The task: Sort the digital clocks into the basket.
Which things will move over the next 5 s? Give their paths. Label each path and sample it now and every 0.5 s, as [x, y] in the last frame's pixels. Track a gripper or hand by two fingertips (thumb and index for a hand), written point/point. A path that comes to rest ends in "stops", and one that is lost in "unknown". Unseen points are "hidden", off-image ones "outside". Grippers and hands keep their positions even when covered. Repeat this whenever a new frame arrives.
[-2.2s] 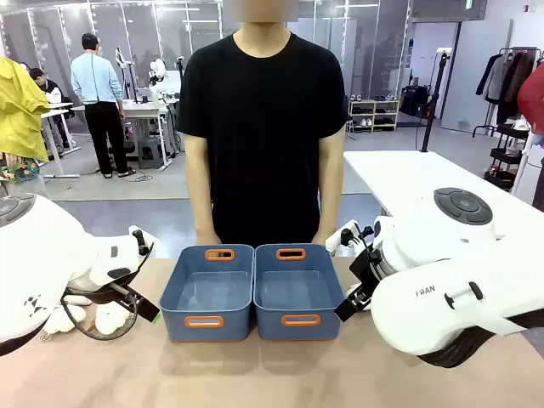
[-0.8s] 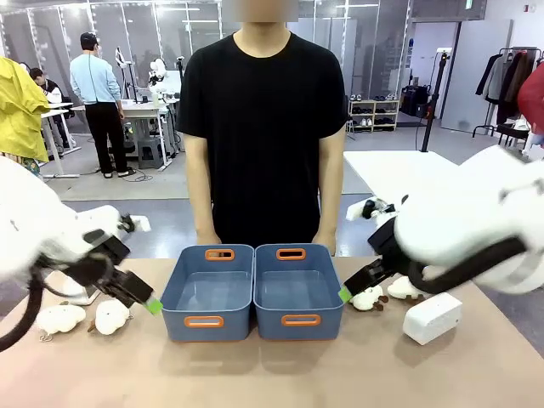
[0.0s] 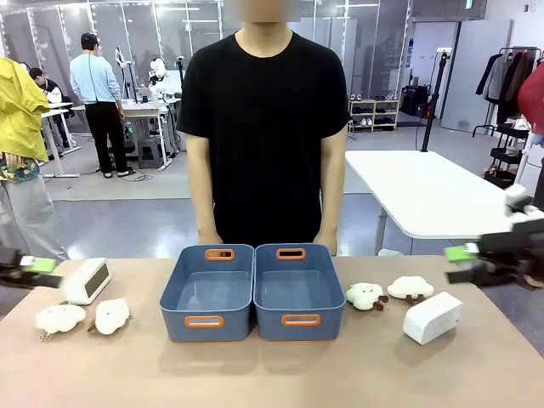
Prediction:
white cloud plush toy: [411, 288] [411, 288] [411, 288] [411, 288] [407, 286] [375, 268] [306, 249] [293, 287] stops
hand on the left: [221, 252]/[213, 261] [227, 252]/[220, 261] [238, 252]/[230, 261] [244, 249]/[236, 258] [248, 247]/[240, 256] [246, 248]/[239, 257] [236, 253]/[229, 263] [209, 259]/[202, 268] [211, 261]/[205, 271] [226, 257]/[219, 267] [240, 250]/[232, 259]
hand on the right: [316, 250]/[325, 259] [321, 250]/[330, 259] [330, 252]/[338, 260] [367, 266]/[386, 275] [393, 276]/[418, 287] [360, 261]/[379, 277] [298, 235]/[307, 256] [286, 259]/[301, 277] [322, 234]/[335, 245] [337, 248]/[344, 256] [343, 255]/[352, 261]
robot's left gripper: [42, 271]/[52, 284] outside outside outside outside outside outside outside [25, 250]/outside [78, 264]/[48, 258] [90, 265]/[57, 262]
robot's right gripper: [455, 283]/[455, 259] outside outside stops

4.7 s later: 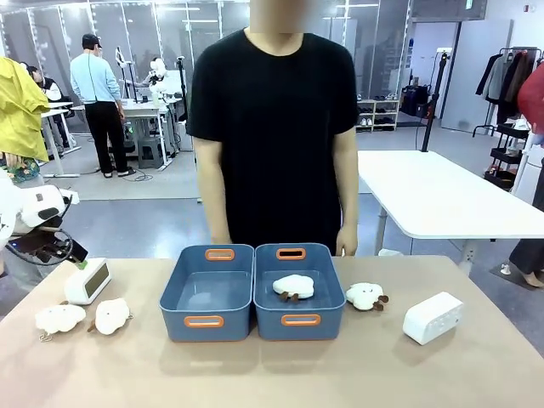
white digital clock: [88, 281] [88, 281] [88, 281] [88, 281] [88, 281] [88, 281] [88, 281] [88, 281] [88, 281] [89, 277] [87, 265]
white cloud plush toy: [111, 316] [111, 316] [111, 316] [111, 316] [111, 316] [109, 318] [126, 303] [212, 244] [289, 301] stops
hand on the left: [232, 256]/[224, 265] [246, 247]/[238, 255] [234, 244]/[226, 254] [204, 246]/[197, 258] [174, 249]/[168, 262] [134, 310]/[111, 327] [137, 306]/[118, 323] [226, 241]/[213, 261] [304, 279]/[298, 296] [294, 227]/[292, 243] [245, 245]/[241, 257]
hand on the right: [338, 254]/[347, 259] [347, 256]/[355, 263] [340, 255]/[348, 263] [322, 252]/[331, 260] [304, 249]/[313, 258] [296, 245]/[304, 256] [300, 245]/[307, 256] [315, 248]/[323, 257] [339, 251]/[346, 257] [346, 247]/[350, 255] [331, 245]/[338, 254]
robot's left gripper: [81, 267]/[50, 260] [96, 266]/[63, 265] [100, 268]/[67, 267] [97, 276]/[65, 276] [98, 282]/[75, 282] [96, 283]/[78, 283] [96, 283]/[79, 283] [96, 283]/[79, 283] [96, 283]/[79, 283] [95, 275]/[78, 276] [61, 257]/[43, 261]

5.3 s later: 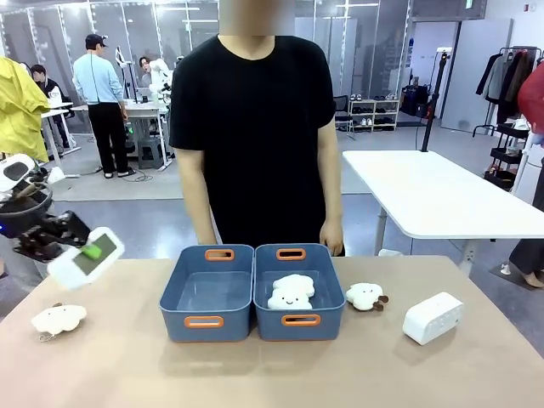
white digital clock: [86, 258] [138, 265] [190, 272] [208, 281] [218, 285] stops
white cloud plush toy: [366, 297] [366, 297] [366, 297] [366, 297] [366, 297] [366, 297] [365, 297] [364, 298] [339, 295] [314, 292] [289, 290]
hand on the left: [216, 256]/[210, 265] [240, 252]/[233, 262] [264, 247]/[256, 258] [271, 245]/[263, 256] [250, 246]/[242, 256] [210, 243]/[202, 254] [206, 242]/[199, 253] [221, 245]/[214, 256] stops
hand on the right: [322, 243]/[331, 254] [336, 248]/[345, 256] [350, 253]/[358, 259] [357, 254]/[366, 261] [346, 253]/[354, 260] [330, 241]/[334, 250] [334, 252]/[342, 267] [343, 291]/[363, 308] [321, 286]/[333, 306] [298, 282]/[303, 305] [275, 277]/[274, 303]
robot's left gripper: [95, 255]/[79, 263] [184, 261]/[165, 270] [211, 266]/[193, 273] [220, 272]/[197, 280] [233, 268]/[201, 278] [230, 273]/[196, 282] [231, 271]/[198, 281] [208, 219]/[183, 243] [59, 219]/[62, 258] outside outside

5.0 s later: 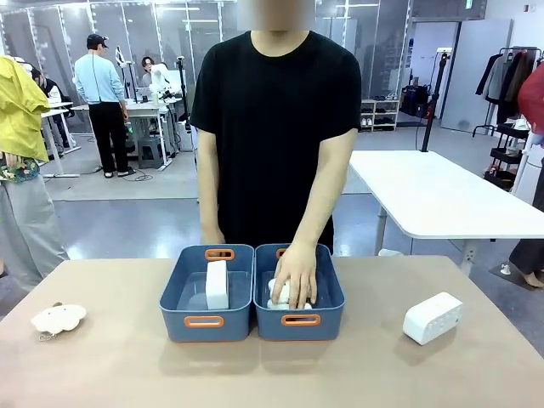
white digital clock: [433, 318] [433, 318] [433, 318] [433, 318] [433, 318] [433, 318] [434, 319] [439, 318] [453, 298] [425, 258] [321, 246]
hand on the left: [224, 245]/[217, 257] [222, 244]/[216, 256] [232, 246]/[225, 257] [261, 252]/[254, 263] [255, 253]/[249, 264] [229, 252]/[223, 262] [243, 251]/[237, 261] [252, 245]/[244, 256] [215, 241]/[208, 249] [122, 258]/[105, 266] [96, 298]/[67, 305]
hand on the right: [275, 277]/[274, 303] [277, 280]/[275, 302] [269, 248]/[272, 267] [382, 253]/[390, 266] [364, 249]/[372, 255] [350, 247]/[352, 255] [353, 249]/[357, 255] [351, 254]/[359, 260] [346, 255]/[355, 263] [326, 249]/[335, 259] [308, 234]/[316, 245]
robot's right gripper: outside outside/[534, 260] [509, 305]/[462, 271] [484, 317]/[442, 287] [473, 323]/[434, 294] [460, 332]/[422, 305] [440, 330]/[435, 327] [446, 332]/[435, 325] [469, 304]/[446, 292] [420, 270]/[408, 259] [307, 252]/[298, 238]

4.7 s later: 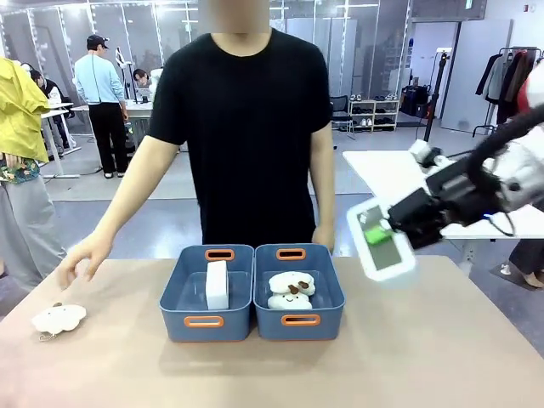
white digital clock: [382, 241] [281, 250] [313, 213] [332, 190] hidden hidden [324, 222] [270, 237] [221, 256] [214, 270] [209, 291]
white cloud plush toy: [59, 319] [75, 315] [132, 268] [203, 255] [297, 295] [316, 304] stops
hand on the left: [88, 279]/[62, 288] [101, 311]/[70, 316] [148, 258]/[121, 269] [212, 240]/[191, 254] [302, 274]/[292, 287] [275, 272]/[267, 284] [219, 262]/[211, 272] [212, 255]/[205, 265] [218, 251]/[211, 261] [232, 248]/[225, 258] [220, 249]/[213, 259]
hand on the right: [314, 245]/[322, 255] [303, 226]/[312, 239] [308, 238]/[316, 249] [321, 246]/[328, 256] [347, 248]/[350, 255] [342, 244]/[347, 253] [330, 240]/[338, 250] [322, 242]/[330, 254] [328, 249]/[336, 258] [333, 253]/[342, 261] [321, 252]/[329, 260]
robot's right gripper: [369, 251]/[360, 238] [272, 259]/[261, 247] [254, 240]/[242, 227] [412, 175]/[412, 153] outside outside [393, 225]/[386, 209] [264, 243]/[249, 231] [220, 264]/[204, 255] [229, 275]/[202, 260] [230, 266]/[202, 248]

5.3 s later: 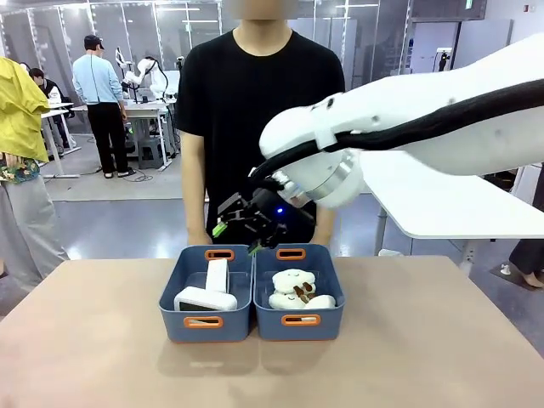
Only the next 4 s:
robot's right gripper: [248, 253]/[217, 234] [243, 258]/[213, 239] [242, 255]/[212, 236] [240, 254]/[212, 228] [284, 238]/[268, 202] [397, 240]/[398, 195] [529, 252]/[536, 200] outside outside

